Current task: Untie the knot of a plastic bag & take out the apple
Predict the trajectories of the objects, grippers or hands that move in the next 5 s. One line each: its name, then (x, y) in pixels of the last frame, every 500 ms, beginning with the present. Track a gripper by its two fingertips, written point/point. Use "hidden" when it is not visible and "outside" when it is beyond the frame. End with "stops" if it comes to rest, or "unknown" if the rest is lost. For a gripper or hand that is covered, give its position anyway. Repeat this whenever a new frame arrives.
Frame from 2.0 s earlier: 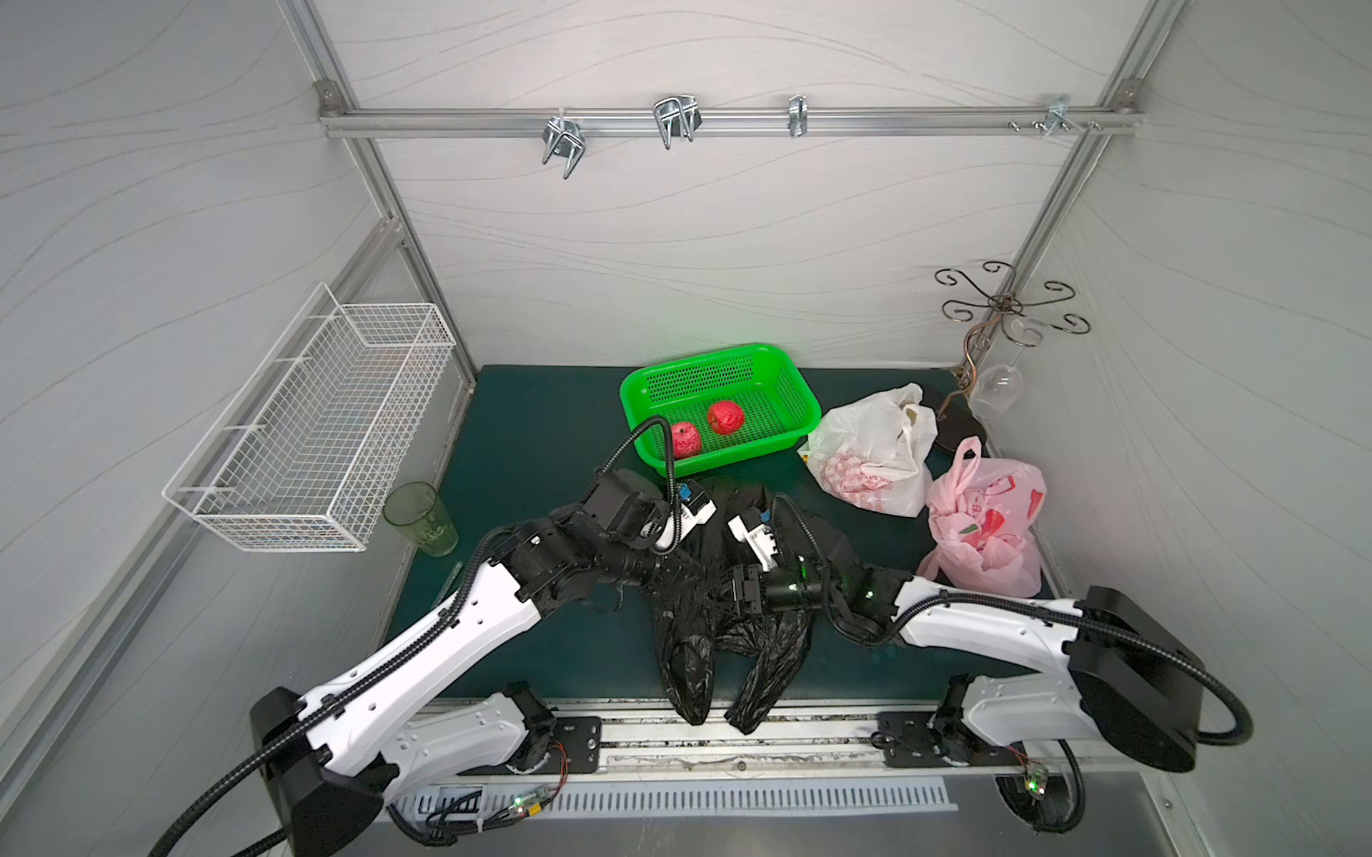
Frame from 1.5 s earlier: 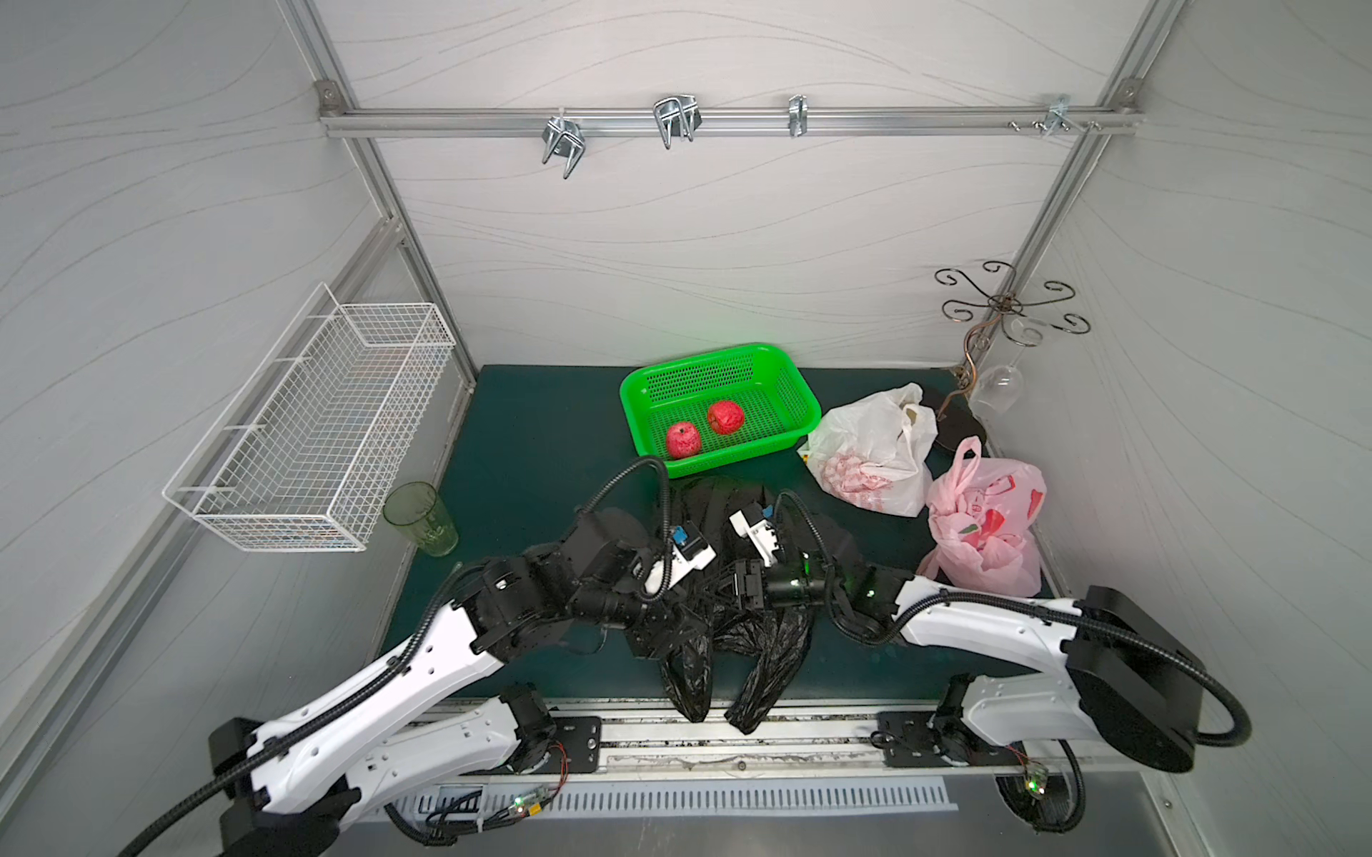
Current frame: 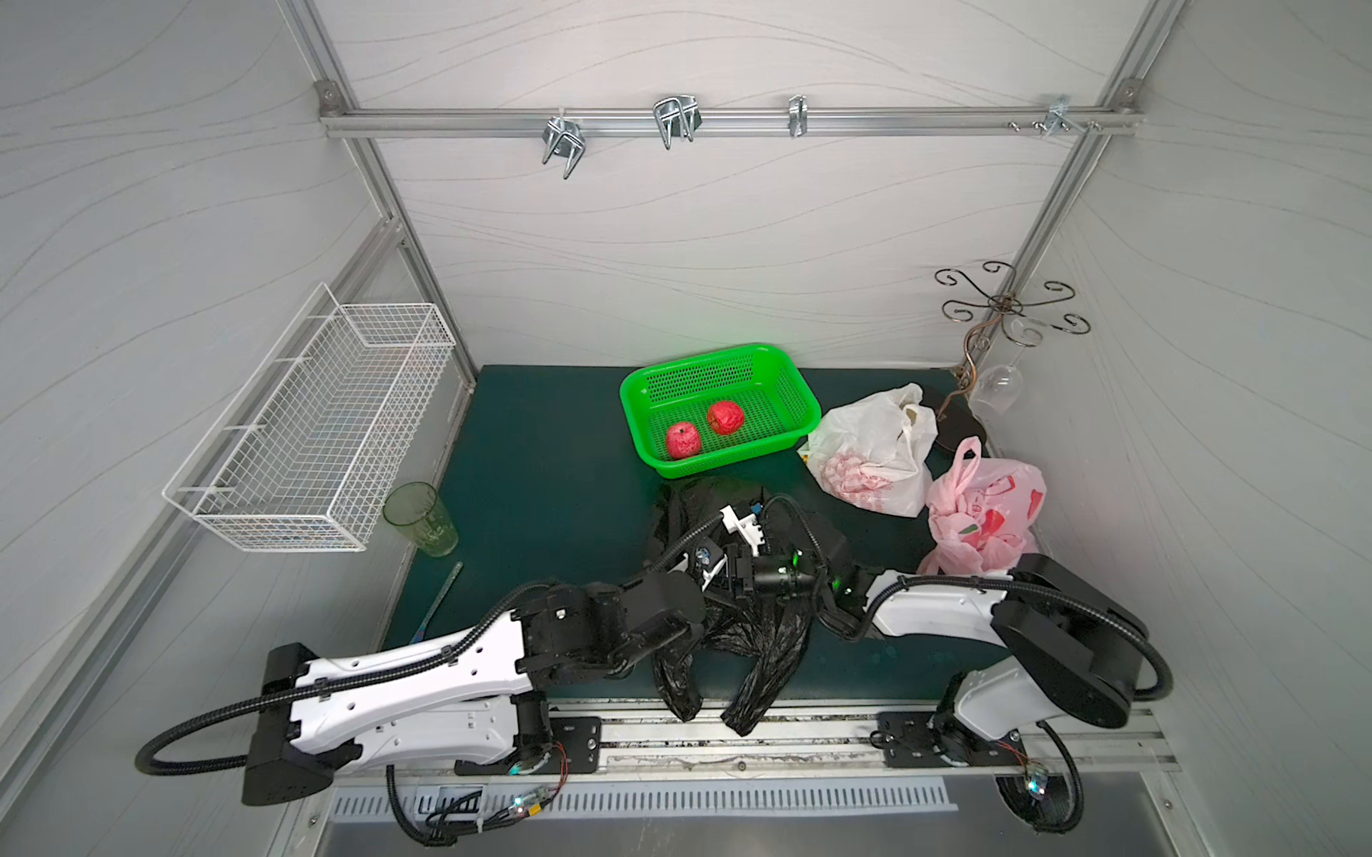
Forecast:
robot's left gripper: (683, 582)/(711, 613) (674, 591)/(701, 616) (657, 594)/(677, 607) (680, 571)/(680, 571) (702, 554)/(702, 554) (695, 553)/(695, 553) (694, 558)/(694, 558) (683, 562)/(683, 562) (686, 553)/(711, 587) (735, 558)/(744, 591) (744, 540)/(753, 570)
robot's right gripper: (683, 578)/(691, 587) (675, 572)/(680, 584) (675, 570)/(679, 582) (713, 565)/(714, 576) (769, 614)/(769, 613) (730, 642)/(745, 629) (706, 605)/(732, 584) (740, 583)/(741, 583) (741, 558)/(741, 558) (746, 561)/(746, 561) (756, 564)/(756, 564)

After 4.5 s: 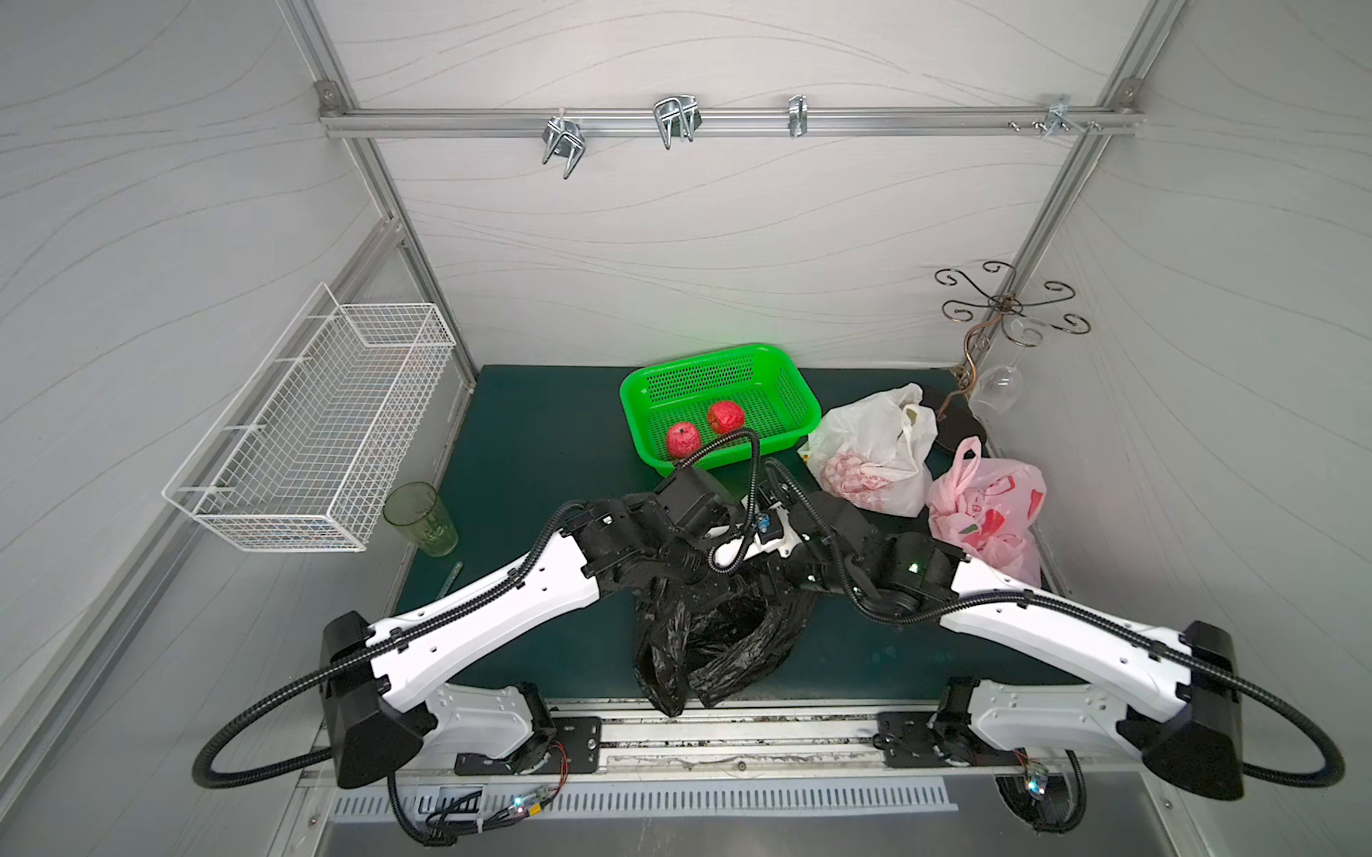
black plastic bag: (733, 593) (735, 593) (735, 593) (734, 581) (733, 566) (730, 567) (733, 571) (744, 578) (748, 579) (748, 572) (747, 556)
robot's left gripper: (735, 558)/(744, 591) (744, 540)/(753, 570) (752, 548)/(752, 548) (733, 502)/(733, 502) (737, 481)/(737, 481) (732, 487)/(732, 487) (728, 495)/(728, 495) (731, 500)/(731, 500) stops
robot's right gripper: (746, 561)/(746, 561) (756, 564)/(756, 564) (757, 560)/(759, 559) (794, 554)/(820, 540) (764, 648)/(764, 648) (703, 611)/(703, 611) (748, 580)/(748, 580) (835, 575)/(835, 575) (739, 596)/(739, 596) (728, 578)/(728, 578) (731, 531)/(764, 524)

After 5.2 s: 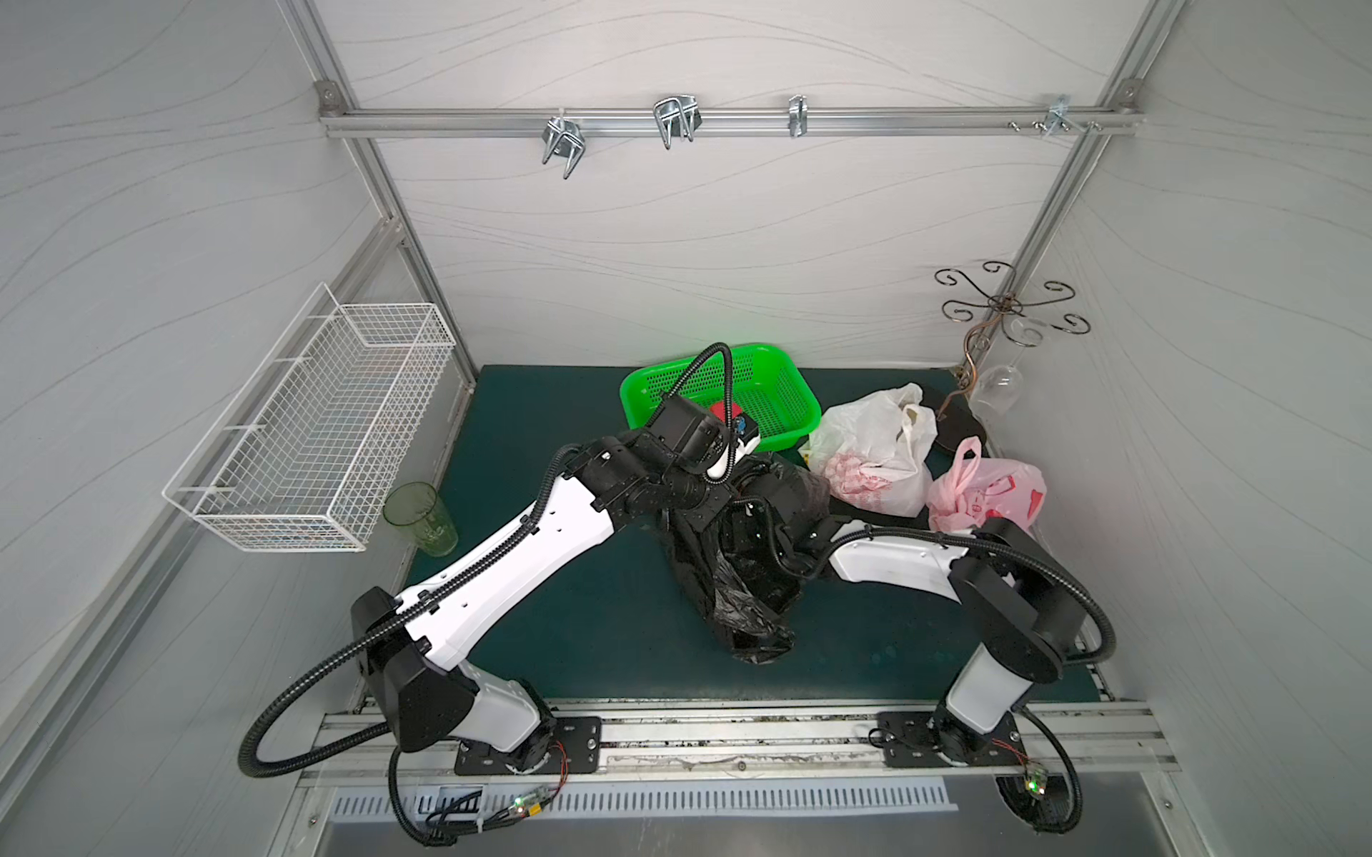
black plastic bag: (746, 548) (741, 531) (742, 530) (746, 534) (752, 539) (770, 543) (789, 548) (801, 557) (812, 581) (821, 595) (820, 596)
red apple: hidden hidden hidden hidden hidden hidden hidden (829, 561) (837, 608) (843, 628) (841, 629)
robot's left gripper: (728, 495)/(728, 495) (715, 484)/(715, 484) (712, 490)/(712, 490) (687, 480)/(687, 480) (719, 498)/(719, 498) (729, 501)/(729, 501) (723, 496)/(723, 496) (718, 500)/(718, 500) (740, 564)/(740, 564) (747, 602)/(747, 602) (741, 600)/(741, 600)
robot's right gripper: (719, 515)/(752, 509) (695, 490)/(737, 479) (677, 516)/(712, 501) (665, 500)/(685, 490) (716, 537)/(733, 529) (767, 519)/(788, 512) (828, 505)/(852, 502) (819, 533)/(841, 529) (832, 592)/(854, 589) (822, 602)/(861, 598) (821, 601)/(867, 596)

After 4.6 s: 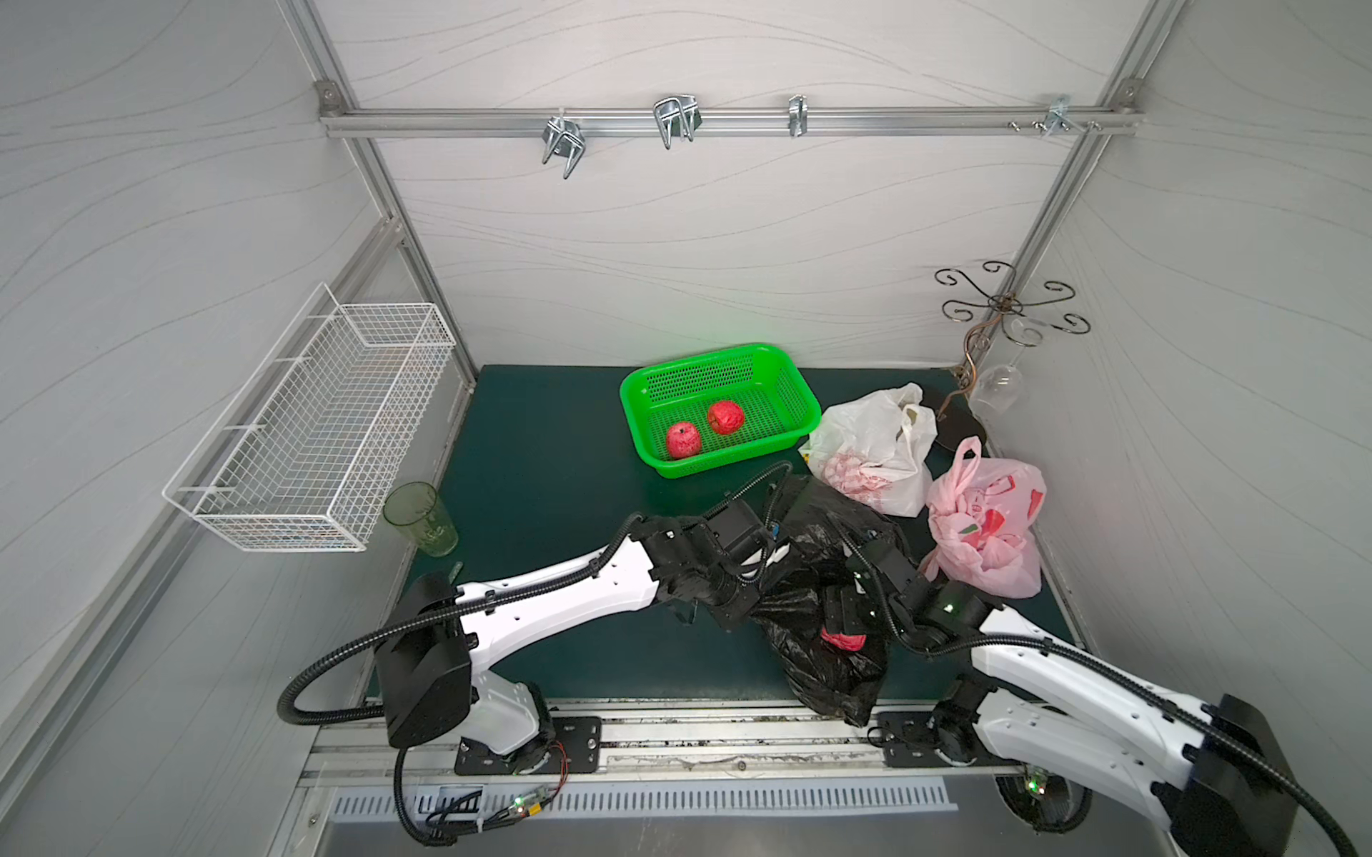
black plastic bag: (823, 598) (819, 596) (810, 589) (801, 586) (793, 583) (789, 584) (780, 588) (767, 572) (756, 560) stops
red apple: (845, 632) (840, 628) (843, 623) hidden hidden (837, 596) (847, 560) (828, 488) (808, 427) (783, 407) (760, 390)
robot's left gripper: (746, 600)/(746, 600) (739, 600)/(739, 600) (707, 584)/(707, 584) (688, 574)/(688, 574) (692, 576)/(692, 576) (694, 575)/(694, 575) (693, 575)/(693, 575) (703, 499)/(703, 499) (693, 490)/(693, 490) stops
robot's right gripper: (820, 604)/(863, 600) (823, 601)/(869, 597) (848, 607)/(883, 606) (837, 610)/(873, 606) (818, 627)/(862, 618) (828, 616)/(858, 611) (842, 583)/(870, 576) (837, 510)/(868, 503) (791, 430)/(819, 431) (762, 394)/(785, 397) (750, 396)/(772, 399)

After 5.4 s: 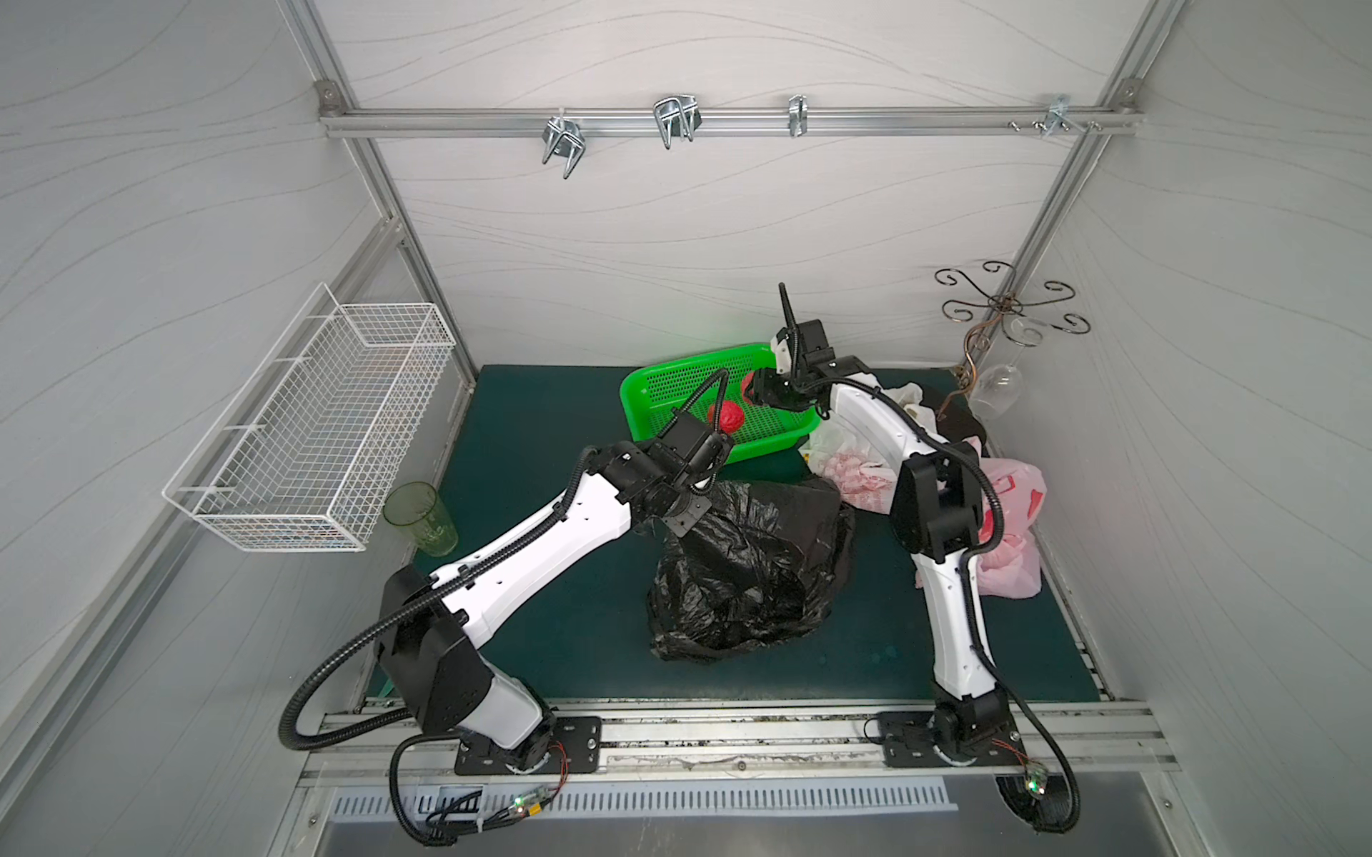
black plastic bag: (750, 566) (748, 566) (747, 564) (746, 563) (746, 561) (770, 560) (772, 561) (762, 563) (780, 556) (779, 554) (764, 571)
red apple: (757, 388) (755, 424) stops
robot's left gripper: (682, 498)/(682, 498) (681, 501)/(681, 501) (684, 495)/(684, 495) (689, 479)/(689, 479) (694, 482)/(694, 482) (695, 483)/(695, 483) (701, 488)/(701, 488) (704, 490)/(704, 490) (702, 489)/(702, 489) (703, 490)/(703, 490) (691, 479)/(722, 506)
robot's right gripper: (747, 392)/(771, 396) (748, 417)/(787, 423) (754, 487)/(789, 472) (730, 630)/(757, 597) (715, 594)/(753, 573) (806, 534)/(854, 528) (755, 593)/(784, 567) (737, 558)/(774, 544) (830, 516)/(874, 519) (750, 544)/(793, 532) (793, 502)/(838, 498)

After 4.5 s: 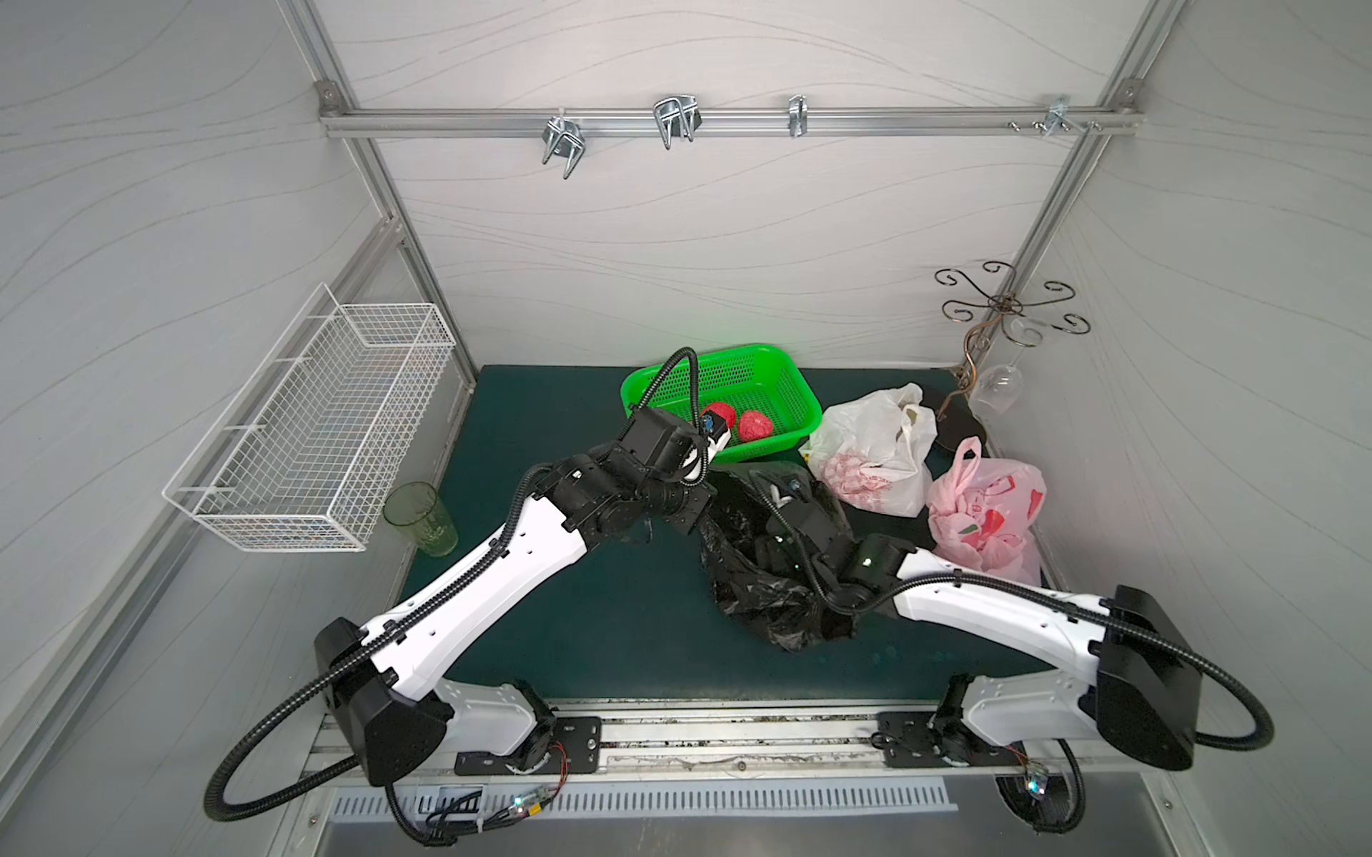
black plastic bag: (780, 553) (765, 569) (752, 583) (752, 578) (749, 568) (758, 562) (769, 558) (766, 557) (775, 557) (799, 556) (808, 553)
red apple: hidden hidden (800, 529) (798, 538) hidden hidden (802, 529) hidden hidden (830, 528) (832, 529)
robot's left gripper: (703, 489)/(703, 489) (694, 482)/(719, 504) (763, 527)/(780, 551) (741, 580)/(741, 580) (724, 583)/(724, 583) (741, 585)/(741, 585) (736, 590)/(736, 590) (756, 572)/(756, 572) (749, 569)/(749, 569) stops
robot's right gripper: (760, 542)/(803, 531) (783, 505)/(827, 499) (808, 537)/(835, 525) (775, 572)/(775, 572) (764, 575)/(764, 575) (765, 478)/(765, 478) (862, 465)/(862, 465) (777, 540)/(777, 540) (786, 522)/(796, 521) (796, 505)/(845, 503) (809, 520)/(854, 520)

